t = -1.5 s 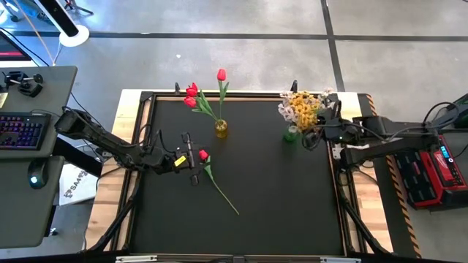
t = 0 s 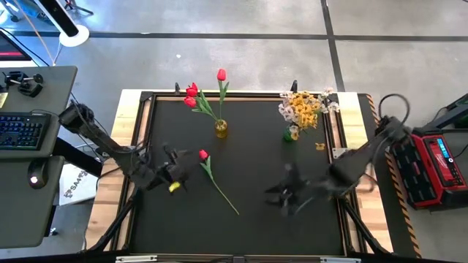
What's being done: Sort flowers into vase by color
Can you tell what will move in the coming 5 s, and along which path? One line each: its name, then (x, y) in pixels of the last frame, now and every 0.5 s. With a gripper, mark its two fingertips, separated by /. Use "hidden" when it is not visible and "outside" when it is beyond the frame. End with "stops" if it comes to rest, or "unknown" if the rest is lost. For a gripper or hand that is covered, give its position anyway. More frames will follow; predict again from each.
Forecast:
red tulip with green stem: (214, 179) (214, 179) (214, 179) (214, 179) (211, 172) (210, 151) (210, 161) (213, 169) (209, 171) (204, 172) (199, 174)
left gripper: (192, 151)/(197, 165) (188, 166)/(190, 179) (185, 180)/(182, 193) (184, 177)/(186, 188) (184, 176)/(186, 188) (181, 183)/(180, 186) (192, 178)/(192, 181) (199, 166)/(198, 170) (205, 167)/(203, 172) (211, 171)/(209, 178) (210, 175)/(209, 178)
right gripper: (264, 191)/(265, 202) (240, 186)/(241, 197) (216, 180)/(216, 192) (216, 185)/(217, 188) (215, 172)/(216, 175) (216, 154)/(216, 157) (218, 165)/(218, 167) (218, 172)/(218, 174) (214, 172)/(214, 176) (208, 172)/(208, 177) (205, 172)/(207, 181)

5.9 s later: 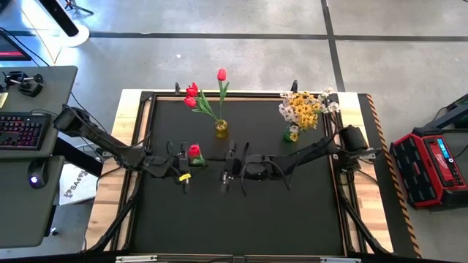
red tulip with green stem: (200, 160) (200, 158) (200, 158) (201, 157) (207, 143) (215, 121) (217, 117) (218, 113) (217, 112) (213, 114) (210, 115)
left gripper: (206, 165)/(206, 167) (207, 164)/(207, 166) (208, 162)/(208, 165) (207, 157)/(208, 164) (204, 156)/(207, 164) stops
right gripper: (206, 159)/(205, 169) (204, 153)/(203, 165) (204, 154)/(203, 164) (204, 156)/(204, 160) (208, 145)/(207, 147) (217, 123)/(215, 125) (219, 119)/(217, 122) (221, 116)/(219, 119) (226, 121)/(224, 127) (232, 133)/(231, 144) (247, 146)/(246, 157)

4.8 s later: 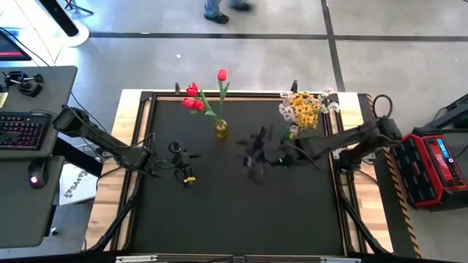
left gripper: (203, 156)/(205, 165) (203, 156)/(206, 165) (205, 154)/(207, 163) (203, 147)/(204, 158) (193, 142)/(194, 150) (187, 140)/(187, 146) (182, 138)/(182, 142) stops
right gripper: (236, 142)/(235, 155) (267, 155)/(267, 162) (295, 163)/(295, 166) (307, 164)/(307, 167) (303, 166)/(303, 169) (300, 165)/(301, 169) (298, 167)/(300, 170) (297, 170)/(298, 173) (295, 144)/(295, 147) stops

